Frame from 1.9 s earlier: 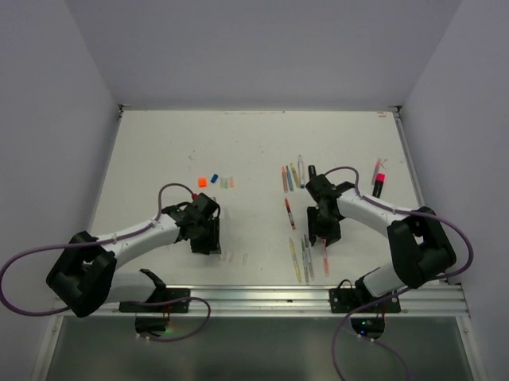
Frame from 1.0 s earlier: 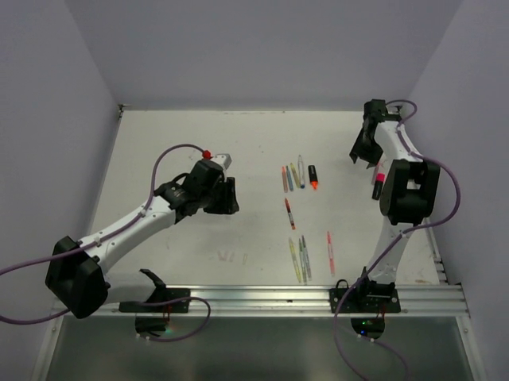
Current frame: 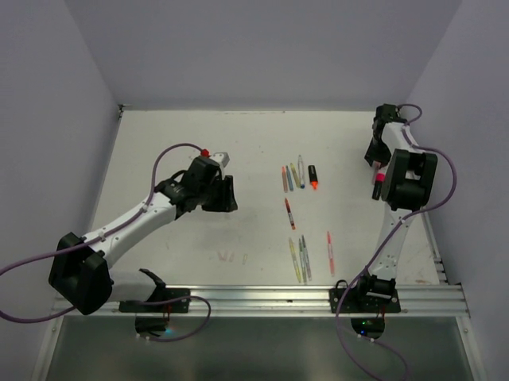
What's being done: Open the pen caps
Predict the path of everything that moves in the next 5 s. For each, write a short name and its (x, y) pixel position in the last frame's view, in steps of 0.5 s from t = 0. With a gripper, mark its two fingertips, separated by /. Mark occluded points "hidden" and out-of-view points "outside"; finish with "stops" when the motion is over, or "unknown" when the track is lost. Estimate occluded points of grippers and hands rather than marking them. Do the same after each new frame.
thin pink pen: (375, 172) (371, 169) (314, 169) (281, 203) (276, 203) (273, 203) (269, 205) (268, 203) (266, 202) (274, 210) (277, 184)
translucent pink pen cap: (378, 164) (374, 162) (313, 160) (276, 192) (270, 191) (267, 189) (265, 190) (264, 190) (261, 190) (240, 168) (234, 180)
robot's left gripper: (224, 206)/(236, 206) (223, 205)/(236, 205) (224, 179)/(237, 177) (245, 176)/(256, 171) (259, 184)/(271, 180) (261, 187)/(273, 182) (271, 185)/(272, 185) (269, 184)/(270, 183) (265, 185)/(266, 184) (243, 160)/(244, 160) (237, 176)/(238, 176)
robot's right gripper: (372, 165)/(380, 168) (371, 165)/(372, 166) (323, 151)/(323, 151) (277, 197)/(277, 197) (272, 196)/(272, 196) (270, 193)/(270, 193) (265, 195)/(267, 195) (265, 200)/(268, 200) (264, 205)/(265, 204) (273, 214)/(274, 214) (272, 178)/(273, 178)

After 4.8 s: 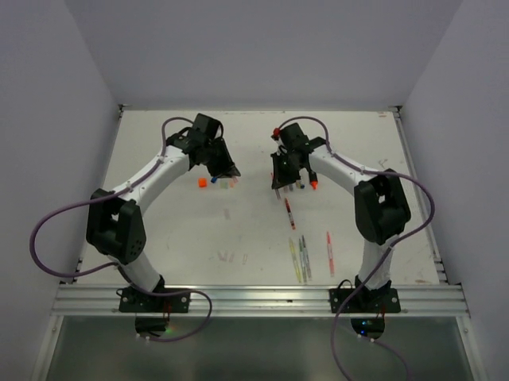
black-bodied pink highlighter: hidden (378, 188) (378, 188) (378, 188) hidden (378, 188) (378, 188) (378, 188) (378, 188) (373, 187) (326, 172)
bright pink highlighter cap: hidden (381, 177) (381, 177) (381, 177) hidden hidden (381, 177) (381, 177) hidden hidden (291, 147)
robot's left gripper: (238, 175)/(239, 174) (235, 178)/(236, 177) (237, 183)/(238, 183) (241, 179)/(242, 179) (239, 184)/(240, 184) (234, 184)/(236, 184) (232, 184)/(238, 184) (237, 160)/(246, 160) (245, 154)/(255, 153) stops
robot's right gripper: (274, 187)/(275, 187) (277, 179)/(278, 179) (278, 179)/(280, 179) (272, 177)/(282, 175) (286, 146)/(297, 146) (319, 157)/(330, 160) (339, 163)/(351, 167) (361, 177)/(376, 183) (370, 187)/(386, 194) (372, 192)/(375, 193) (330, 172)/(335, 173)

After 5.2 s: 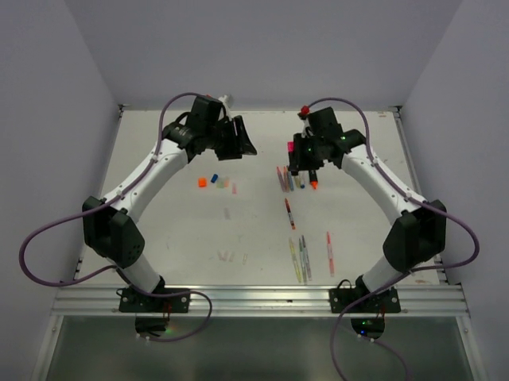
black-bodied pink highlighter: (293, 161) (270, 180) (266, 182) (265, 181) (264, 178) (257, 171) (243, 154) (243, 163) (247, 166) stops
bright pink highlighter cap: (291, 147) (266, 166) (262, 167) (261, 167) (261, 163) (254, 157) (237, 141) (237, 148) (240, 151) stops
robot's left gripper: (243, 156)/(256, 152) (246, 164)/(262, 157) (255, 169)/(268, 163) (264, 164)/(267, 162) (263, 160)/(266, 158) (259, 160)/(262, 159) (233, 132)/(235, 130) (239, 146)/(241, 144) (243, 145)/(245, 143) (244, 146)/(246, 144) (248, 151)/(251, 149)
robot's right gripper: (292, 168)/(297, 168) (270, 188)/(275, 187) (266, 189)/(271, 189) (265, 188)/(269, 188) (261, 185)/(267, 185) (260, 190)/(266, 189) (262, 228)/(262, 228) (258, 164)/(270, 162) (240, 175)/(252, 172) (241, 175)/(246, 174) (240, 173)/(246, 172)

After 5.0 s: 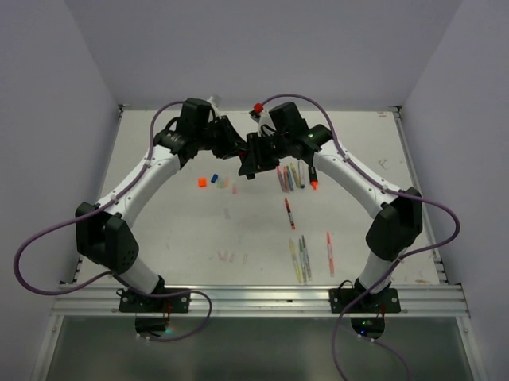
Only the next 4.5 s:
black-bodied pink highlighter: (247, 165) (247, 175) (289, 179) (324, 173) (327, 173) (328, 175) (328, 175) (327, 177) stops
bright pink highlighter cap: (242, 152) (241, 152) (221, 152) (196, 176) (194, 182) (194, 187) stops
robot's left gripper: (248, 151)/(251, 149) (246, 151)/(249, 149) (224, 153)/(228, 151) (194, 178)/(197, 177) (191, 184)/(195, 182) (190, 188)/(196, 185) (187, 188)/(196, 184) (186, 180)/(196, 176) (189, 178)/(200, 172) (216, 203)/(236, 192)
robot's right gripper: (241, 173)/(246, 172) (242, 185)/(247, 184) (284, 185)/(290, 184) (321, 176)/(327, 177) (326, 177)/(332, 178) (324, 181)/(330, 182) (323, 181)/(329, 182) (322, 178)/(330, 180) (320, 175)/(337, 179) (296, 215)/(323, 215)

